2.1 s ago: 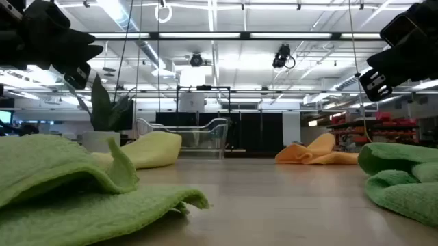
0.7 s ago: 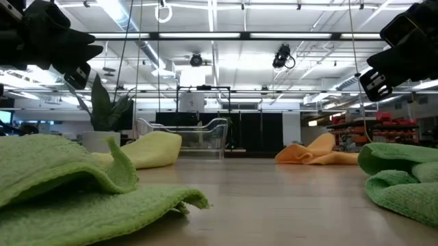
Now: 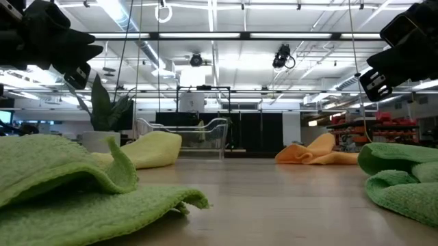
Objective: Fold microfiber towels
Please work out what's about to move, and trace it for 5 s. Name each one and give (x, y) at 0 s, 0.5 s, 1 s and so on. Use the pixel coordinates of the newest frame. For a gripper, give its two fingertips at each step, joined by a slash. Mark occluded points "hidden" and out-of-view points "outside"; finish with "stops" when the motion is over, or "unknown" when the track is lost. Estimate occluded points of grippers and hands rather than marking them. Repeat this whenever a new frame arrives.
robot's left gripper: (103, 51)/(96, 42) (112, 54)/(109, 43) (117, 49)/(116, 37) (131, 40)/(129, 28) (168, 11)/outside (196, 24)/(198, 13) (197, 27)/(199, 16) (198, 29)/(201, 19) (196, 45)/(199, 35) (199, 50)/(202, 41) (218, 57)/(222, 47)
robot's right gripper: (367, 64)/(366, 66) (367, 64)/(366, 66) (367, 64)/(366, 66) (362, 29)/(360, 31) (346, 1)/(345, 4) outside outside (354, 5)/(358, 7) (370, 61)/(377, 62) (345, 95)/(351, 96) (329, 114)/(334, 116)

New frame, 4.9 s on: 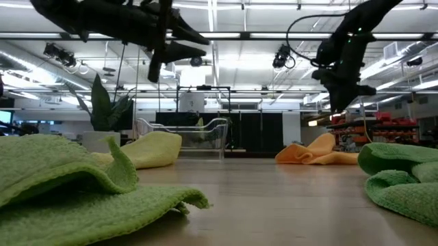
orange microfiber towel: (317, 152) (317, 152) (317, 152) (317, 152) (317, 152) (317, 152) (318, 154) (318, 153) (314, 149) (295, 143) (295, 133)
robot's left gripper: (208, 54)/(212, 44) (252, 62)/(256, 51) (252, 67)/(257, 57) (253, 68)/(257, 57) (254, 66)/(258, 55) (254, 67)/(258, 56) (253, 69)/(257, 59) (251, 72)/(255, 62) (244, 89)/(249, 80) (232, 104)/(237, 99) (234, 95)/(238, 89)
robot's right gripper: (332, 112)/(337, 114) (325, 119)/(331, 120) (325, 122)/(331, 124) (316, 122)/(322, 123) (314, 120)/(320, 122) (324, 133)/(330, 134) (327, 141)/(333, 141) (319, 141)/(320, 141) (290, 136)/(290, 136) (264, 95)/(264, 95) (284, 74)/(284, 74)

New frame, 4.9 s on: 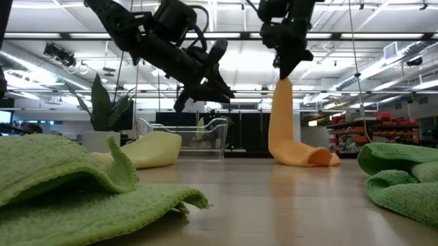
orange microfiber towel: (294, 136) (303, 123) (319, 112) (329, 107) (326, 111) (324, 115) (323, 118) (302, 118) (317, 113) (326, 105) (332, 97)
robot's left gripper: (231, 101)/(235, 96) (235, 84)/(238, 75) (254, 70)/(255, 55) (298, 80)/(299, 63) (303, 78)/(304, 64) (306, 76)/(307, 67) (304, 71)/(304, 71) (270, 65)/(270, 64) (264, 61)/(264, 60) (269, 101)/(270, 100) (262, 123)/(267, 117)
robot's right gripper: (283, 79)/(283, 79) (297, 46)/(297, 46) (332, 19)/(332, 19) (352, 10)/(352, 10) (337, 22)/(337, 22) (327, 31)/(327, 31) (319, 42)/(319, 42) (320, 46)/(320, 46) (320, 46)/(320, 46) (319, 39)/(319, 39) (329, 19)/(329, 19)

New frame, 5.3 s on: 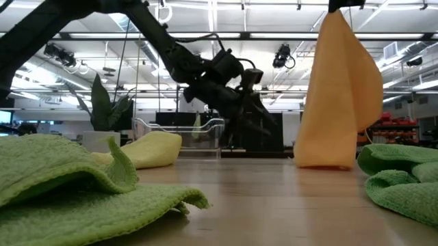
orange microfiber towel: (335, 92) (342, 89) (347, 81) (324, 81) (323, 97) (325, 74) (327, 52) (329, 33) (332, 20) (347, 19) (365, 17)
robot's left gripper: (270, 136)/(276, 124) (273, 139)/(279, 128) (284, 136)/(290, 122) (300, 122)/(306, 106) (315, 88)/(318, 72) (297, 100)/(301, 87) (300, 79)/(301, 65) (320, 28)/(317, 12) (317, 2)/outside (311, 53)/(312, 42) (303, 61)/(305, 51)
robot's right gripper: (332, 14)/(332, 14) (337, 6)/(337, 6) outside (313, 11)/(313, 11) (313, 13)/(313, 13) outside outside outside outside outside outside

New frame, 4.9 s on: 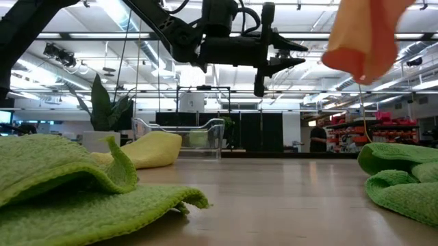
orange microfiber towel: (365, 15) (366, 25) (348, 19) (328, 15) (325, 13) (327, 13) (318, 16) (317, 16) (311, 16) (315, 19) (322, 23)
robot's left gripper: (305, 60)/(307, 50) (304, 59)/(306, 49) (315, 37)/(316, 25) (321, 28)/(322, 15) (319, 36)/(321, 23) (316, 39)/(318, 28) (315, 39)/(317, 27) (309, 44)/(311, 33) (304, 46)/(306, 37) (303, 29)/(303, 28) outside

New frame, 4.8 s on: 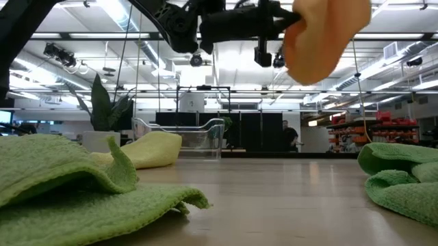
orange microfiber towel: (325, 24) (317, 23) (319, 42) (319, 53) (297, 53) (229, 67) (263, 70) (263, 70) (266, 66) (267, 62) (263, 56)
robot's left gripper: (300, 14)/(300, 13) outside outside outside outside outside outside outside outside outside outside
robot's right gripper: outside outside outside (371, 8)/(371, 9) (372, 7)/(373, 9) (363, 30)/(364, 32) (315, 36)/(316, 40) (289, 19)/(291, 26) (279, 20)/(282, 27) (270, 32)/(274, 39) (284, 26)/(288, 32)

